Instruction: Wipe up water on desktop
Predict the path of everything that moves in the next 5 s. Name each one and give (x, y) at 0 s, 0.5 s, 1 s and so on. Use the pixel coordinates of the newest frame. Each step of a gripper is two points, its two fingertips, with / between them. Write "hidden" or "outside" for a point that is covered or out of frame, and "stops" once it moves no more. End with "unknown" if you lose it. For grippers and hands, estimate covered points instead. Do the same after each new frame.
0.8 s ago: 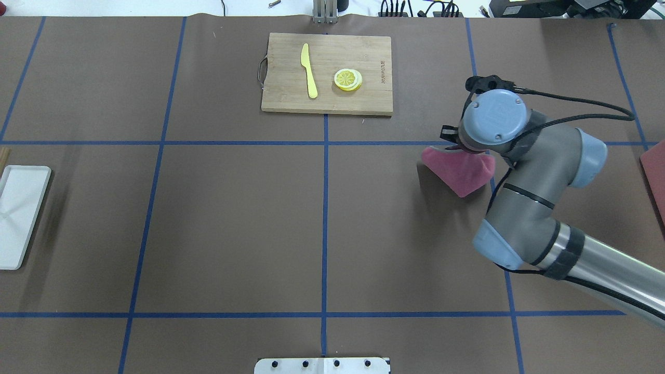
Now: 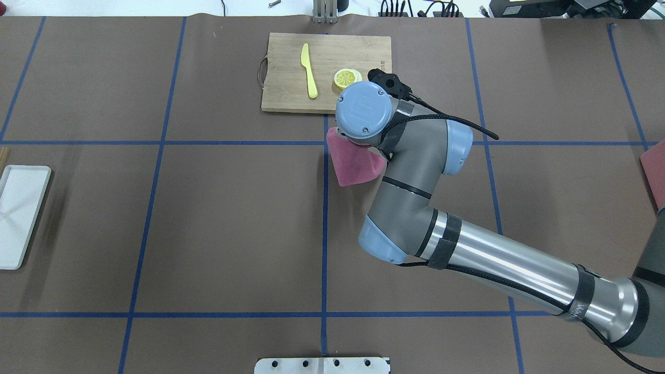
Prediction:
pink cloth: (354, 156) (378, 148) (494, 123) (629, 129) hidden hidden hidden hidden hidden hidden hidden
robot's right gripper: (360, 135)/(362, 136) (404, 120)/(406, 120) (507, 94)/(509, 95) (652, 97)/(655, 98) outside outside outside outside outside outside outside

